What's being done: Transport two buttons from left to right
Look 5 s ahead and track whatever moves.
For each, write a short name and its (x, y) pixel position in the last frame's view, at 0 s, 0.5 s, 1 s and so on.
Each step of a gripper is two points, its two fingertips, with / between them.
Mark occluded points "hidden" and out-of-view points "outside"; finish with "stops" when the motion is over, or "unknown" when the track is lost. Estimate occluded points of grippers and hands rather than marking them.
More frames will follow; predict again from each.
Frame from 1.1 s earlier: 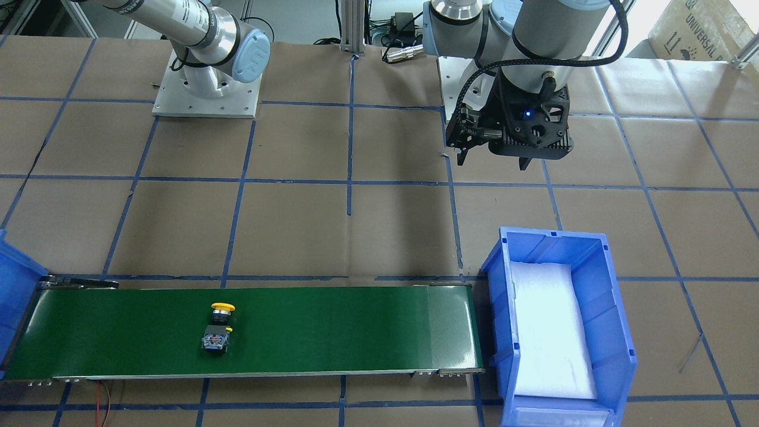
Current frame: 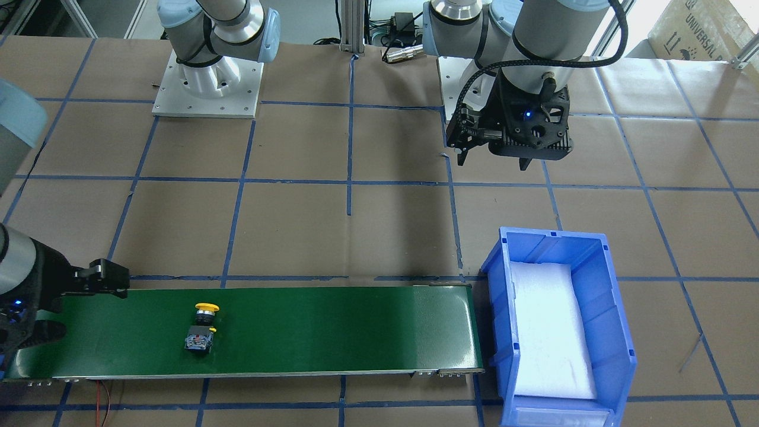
yellow-capped push button: (203, 329) (193, 329) (187, 329) (182, 329) hidden hidden hidden hidden hidden hidden hidden
robot's right gripper: (138, 297)/(78, 309) (186, 317)/(129, 326) (199, 343)/(145, 346) (194, 347)/(157, 347) (161, 355)/(136, 355) (40, 337)/(11, 338) outside outside outside outside outside

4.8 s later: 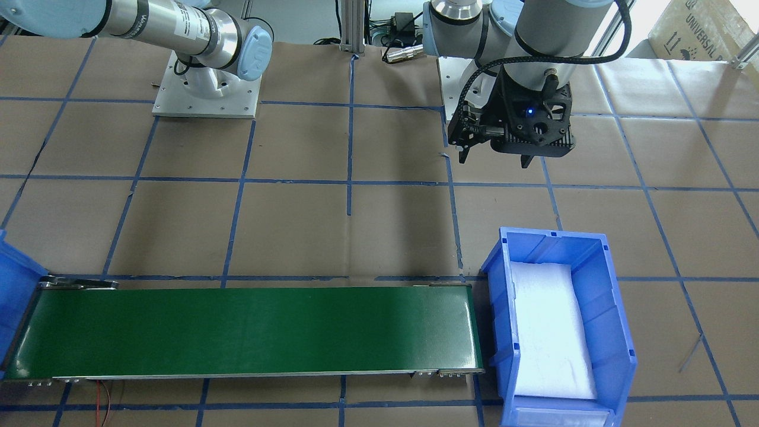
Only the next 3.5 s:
robot's right gripper: outside outside (48, 288)/outside (140, 242)/(70, 251) (167, 194)/(100, 198) (173, 168)/(108, 170) (177, 170)/(113, 172) (198, 180)/(132, 184)

